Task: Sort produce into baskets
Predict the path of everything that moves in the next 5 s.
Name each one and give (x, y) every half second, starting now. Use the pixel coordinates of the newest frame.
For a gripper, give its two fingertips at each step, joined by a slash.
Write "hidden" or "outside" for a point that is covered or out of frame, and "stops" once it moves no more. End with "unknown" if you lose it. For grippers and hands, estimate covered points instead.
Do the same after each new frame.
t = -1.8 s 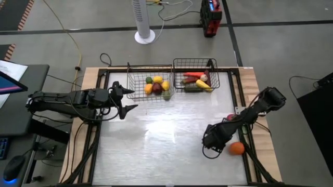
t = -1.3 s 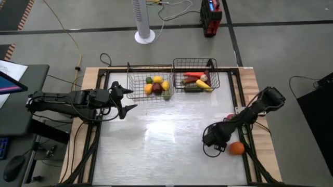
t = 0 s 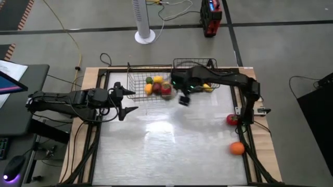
red tomato: (232, 120) (232, 120) (232, 120) (228, 119) (205, 111) (183, 104) (151, 126) (101, 166) (100, 162) (99, 158) hidden
robot's left gripper: (135, 94)/(138, 106) (135, 95)/(138, 107) (135, 95)/(138, 107) (134, 95)/(137, 107) (134, 95)/(137, 107) (134, 95)/(137, 107) (133, 94)/(136, 106) (127, 143)/(121, 156) (115, 171)/(110, 179) (103, 163)/(99, 175) (107, 155)/(101, 168)
robot's right gripper: (182, 99)/(185, 87) (219, 122)/(225, 111) (230, 125)/(235, 114) (232, 126)/(233, 115) (226, 123)/(228, 115) (185, 108)/(187, 102) (162, 83)/(165, 77) (176, 99)/(179, 92) (178, 93)/(182, 88) (170, 95)/(174, 89) (170, 94)/(174, 88)

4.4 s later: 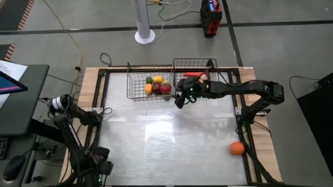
red tomato: (99, 158) hidden hidden hidden (123, 132) (139, 100) (140, 91) (140, 89) hidden hidden (138, 89)
robot's left gripper: (105, 164)/(101, 175) (107, 156)/(101, 169) (104, 153)/(98, 165) (105, 152)/(102, 160) (125, 129)/(124, 138) (138, 95)/(140, 103) (140, 79)/(144, 89) (144, 79)/(150, 90) (148, 83)/(153, 95) (145, 83)/(151, 96) (136, 78)/(142, 91)
robot's right gripper: (171, 95)/(175, 90) (170, 95)/(173, 89) (170, 94)/(174, 88) (170, 94)/(174, 88) (177, 108)/(179, 102) (193, 128)/(195, 121) (211, 132)/(213, 124) (223, 150)/(227, 137) (238, 153)/(239, 139) (237, 152)/(237, 140) (209, 137)/(211, 126)

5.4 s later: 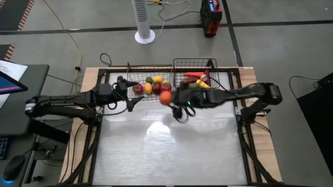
red tomato: (138, 89) (138, 87) (138, 82) stops
orange: (166, 98) (150, 94) (139, 93) stops
robot's left gripper: (139, 84)/(144, 96) (133, 85)/(138, 98) (128, 91)/(131, 104) (127, 95)/(131, 107) (127, 98)/(130, 109) stops
robot's right gripper: (169, 106)/(171, 94) (161, 91)/(164, 80) (178, 89)/(182, 78) (195, 95)/(202, 86) (202, 99)/(206, 90) (205, 98)/(208, 91) (204, 100)/(208, 94) stops

